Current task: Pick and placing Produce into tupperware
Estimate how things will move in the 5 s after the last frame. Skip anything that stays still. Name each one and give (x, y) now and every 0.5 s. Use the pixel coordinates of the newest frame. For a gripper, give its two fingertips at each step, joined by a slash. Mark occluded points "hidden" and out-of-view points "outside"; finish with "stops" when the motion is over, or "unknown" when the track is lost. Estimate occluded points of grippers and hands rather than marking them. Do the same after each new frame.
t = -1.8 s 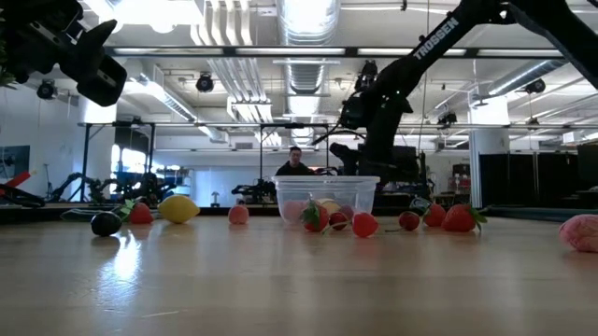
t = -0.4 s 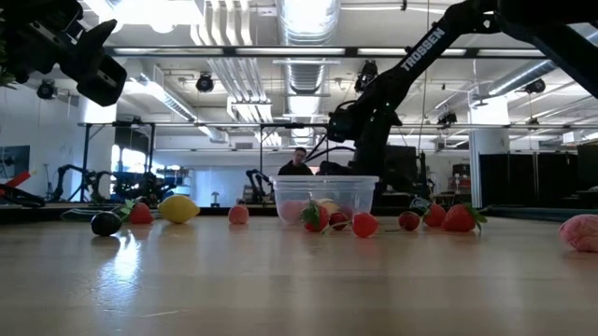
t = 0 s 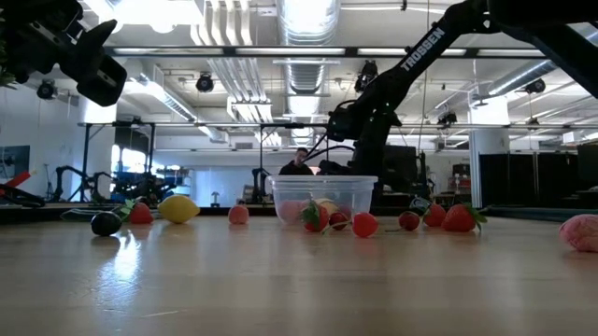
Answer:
small pinkish-red fruit: hidden hidden (342, 132) (342, 180) (352, 213) stops
lumpy pink produce: (584, 233) (584, 233) (584, 233) (584, 233) (584, 233) (584, 233) (584, 233) (584, 233) (584, 233) (581, 233) (515, 206)
robot's right gripper: (344, 213)/(352, 216) (348, 205)/(355, 207) (331, 138)/(338, 143) (325, 143)/(339, 150) (389, 126)/(399, 138) (521, 140)/(511, 152) (579, 147)/(534, 156) outside/(563, 196) outside/(582, 238) (592, 248)/(563, 241) (558, 232)/(549, 230)

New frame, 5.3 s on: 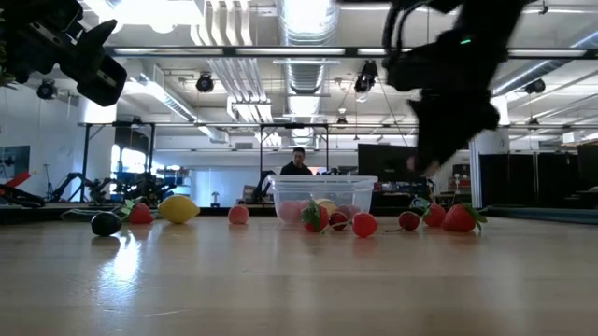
lumpy pink produce: (423, 165) (371, 190) (329, 209) stops
large red strawberry: (462, 218) (462, 218) (462, 218) (462, 218) (462, 218) (448, 218) (433, 220) (435, 220) (434, 220) (407, 189) (352, 141)
dark red cherry: (408, 221) (408, 221) (408, 221) (408, 221) (408, 221) (408, 221) (408, 221) (406, 221) (400, 221) stops
robot's right gripper: (417, 172)/(424, 174) (330, 167)/(342, 170) (344, 157)/(353, 158) (452, 159)/(448, 162) (466, 187)/(458, 185) (468, 232)/(459, 225) (434, 209)/(426, 203) (423, 212)/(414, 206) (439, 229)/(428, 221) (431, 222)/(425, 218) (342, 128)/(349, 130)

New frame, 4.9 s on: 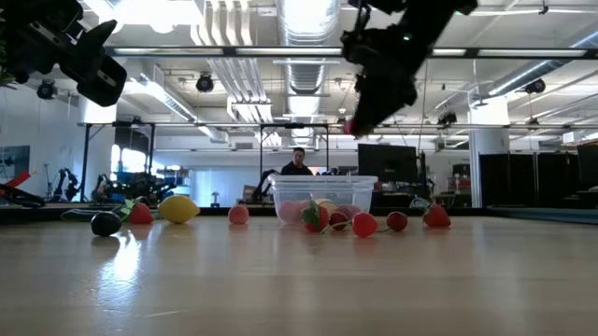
large red strawberry: (356, 127) (338, 198) (335, 203) stops
red strawberry: (436, 216) (436, 216) (436, 216) (436, 216) (436, 216) (435, 217) (434, 217) (434, 217) (432, 216) (409, 192) (369, 162)
robot's right gripper: (354, 134)/(360, 135) (332, 161)/(344, 164) (425, 164)/(428, 168) (449, 193)/(446, 194) (441, 212)/(438, 210) (434, 216)/(433, 215) (430, 215)/(432, 215) (430, 215)/(433, 215) (429, 216)/(433, 214) (424, 211)/(430, 211) (343, 117)/(350, 123)

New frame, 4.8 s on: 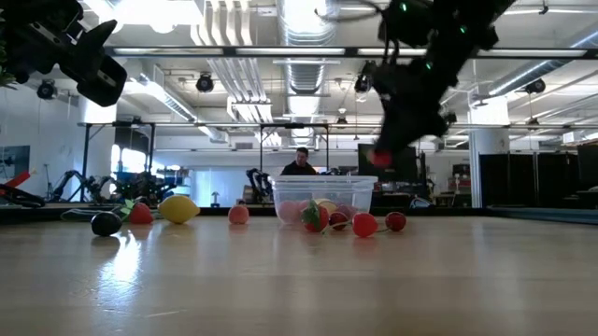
red strawberry: (379, 157) (353, 170) (326, 184) (299, 198) stops
dark red cherry: (395, 221) (395, 221) (395, 221) (395, 221) (395, 221) (395, 221) (395, 221) (388, 201) (379, 175) (348, 202) (343, 211)
robot's right gripper: (378, 154)/(385, 158) (308, 139)/(317, 147) (325, 135)/(334, 144) (375, 159)/(372, 162) (402, 204)/(402, 199) (404, 218)/(394, 211) (405, 230)/(396, 222) (398, 227)/(393, 223) (380, 183)/(381, 183) (334, 137)/(342, 141) (344, 136)/(348, 142)

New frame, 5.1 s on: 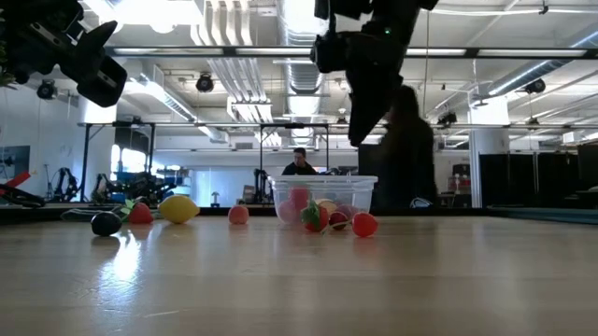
robot's right gripper: (353, 137)/(355, 143) (370, 174)/(368, 174) (357, 212)/(358, 211) (352, 187)/(354, 187) (390, 186)/(382, 182) (387, 208)/(372, 198) (386, 214)/(373, 207) (380, 220)/(368, 213) (366, 218)/(359, 212) (361, 224)/(358, 219) (363, 225)/(363, 223)

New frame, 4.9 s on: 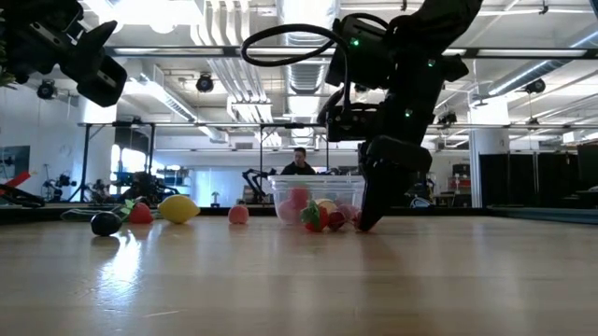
bright red cherry: (363, 220) (359, 217) (355, 213) stops
robot's right gripper: (363, 226)/(363, 223) (334, 161)/(338, 164) (331, 167)/(342, 170) (337, 150)/(346, 158) (339, 180)/(347, 183) (354, 205)/(358, 204) (350, 210)/(350, 209) (336, 218)/(339, 217) (336, 218)/(339, 216) (340, 221)/(343, 221) (334, 198)/(337, 198)

